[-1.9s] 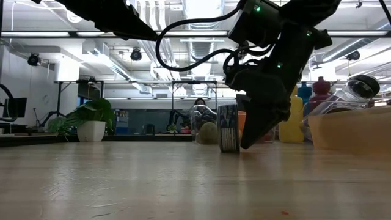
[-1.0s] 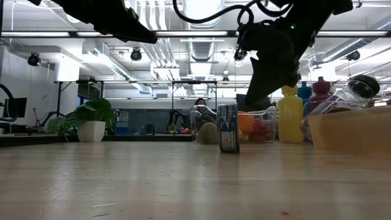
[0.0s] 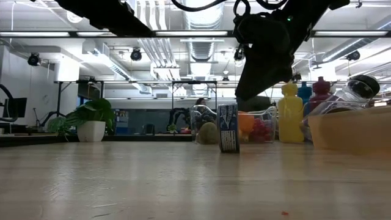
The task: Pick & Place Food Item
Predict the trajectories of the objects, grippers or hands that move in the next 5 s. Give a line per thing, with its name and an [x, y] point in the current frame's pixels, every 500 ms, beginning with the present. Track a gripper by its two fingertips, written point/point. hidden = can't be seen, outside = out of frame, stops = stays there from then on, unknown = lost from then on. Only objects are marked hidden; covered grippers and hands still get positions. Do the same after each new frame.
robot's left gripper: [153, 33]/[150, 31] [134, 20]/[129, 15] [129, 19]/[125, 15] [126, 30]/[121, 26] [123, 39]/[118, 36] [123, 40]/[117, 37] [122, 40]/[117, 37] [122, 40]/[117, 37] [121, 44]/[115, 42] stops
robot's right gripper: [238, 96]/[243, 100] [237, 96]/[244, 100] [237, 95]/[244, 100] [232, 82]/[242, 88] [217, 55]/[229, 62] [217, 55]/[231, 63] [218, 56]/[232, 63] [213, 76]/[235, 84] [211, 93]/[241, 100] [214, 106]/[244, 112] [214, 107]/[245, 112]

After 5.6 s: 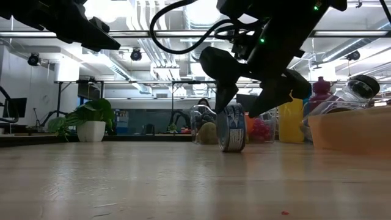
blue-labelled tin can: [231, 128] [231, 128] [232, 128] [233, 128] [233, 128] [232, 128] [233, 127] [234, 127] [242, 114] [285, 77] [352, 64]
robot's right gripper: [218, 111]/[249, 116] [217, 111]/[248, 116] [214, 115]/[245, 121] [214, 123]/[244, 129] [214, 128]/[242, 133] [220, 129]/[237, 132] [224, 130]/[234, 132] [225, 131]/[235, 132] [227, 126]/[236, 128] [265, 79]/[273, 83] [353, 68]/[362, 71]

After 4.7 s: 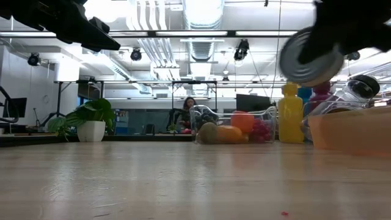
blue-labelled tin can: [312, 56] [379, 68] [389, 99] [390, 117] [390, 121] stops
robot's left gripper: [120, 46]/[114, 44] [120, 46]/[114, 44] [120, 46]/[114, 44] [120, 46]/[114, 44] [120, 46]/[114, 44] [120, 46]/[114, 44] [120, 46]/[114, 44] [120, 46]/[114, 44] [119, 47]/[115, 42] [121, 45]/[116, 42] [119, 26]/[118, 25]
robot's right gripper: [297, 63]/[304, 68] [377, 74]/[387, 75] [390, 108]/outside outside [380, 110]/outside [341, 48]/[353, 54] outside outside outside outside outside

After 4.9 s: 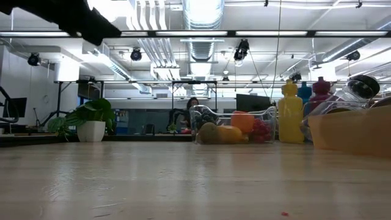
robot's left gripper: [121, 34]/[118, 32] [100, 13]/[100, 13] [83, 7]/[83, 7] [79, 11]/[79, 11] [82, 25]/[82, 24] [85, 36]/[85, 36] [87, 43]/[87, 43] stops
robot's right gripper: outside outside outside outside outside [375, 8]/[375, 9] [376, 14]/[375, 15] [376, 19]/[376, 20] stops

